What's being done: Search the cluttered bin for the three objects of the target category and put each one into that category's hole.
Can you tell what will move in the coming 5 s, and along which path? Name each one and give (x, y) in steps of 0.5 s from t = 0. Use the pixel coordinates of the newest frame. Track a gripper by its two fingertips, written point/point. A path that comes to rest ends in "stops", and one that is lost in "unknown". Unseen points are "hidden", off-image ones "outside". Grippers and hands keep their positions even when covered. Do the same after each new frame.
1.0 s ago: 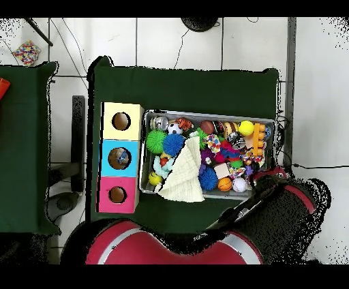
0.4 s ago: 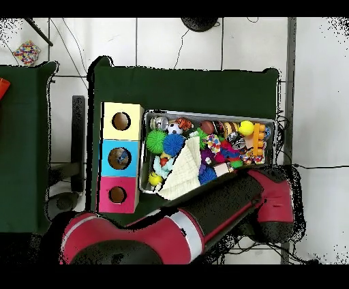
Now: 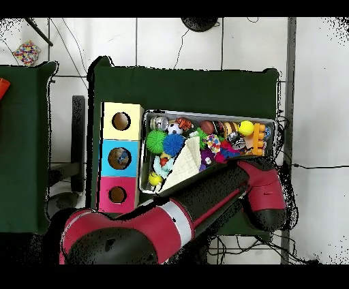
gripper: (257, 175)/(267, 169) (260, 172)/(270, 167) (262, 166)/(272, 161) (260, 166)/(271, 162) (256, 167)/(266, 163) (243, 162)/(252, 158) (239, 161)/(249, 157) (241, 158)/(250, 154) (244, 156)/(253, 154) (247, 155)/(258, 154) (248, 156)/(258, 154)

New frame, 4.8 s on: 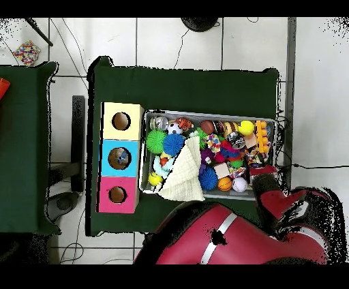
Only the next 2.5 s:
gripper: (248, 156)/(259, 154) (247, 156)/(257, 154) (248, 155)/(259, 153) (243, 154)/(254, 152) (236, 149)/(246, 146) (230, 136)/(240, 132)

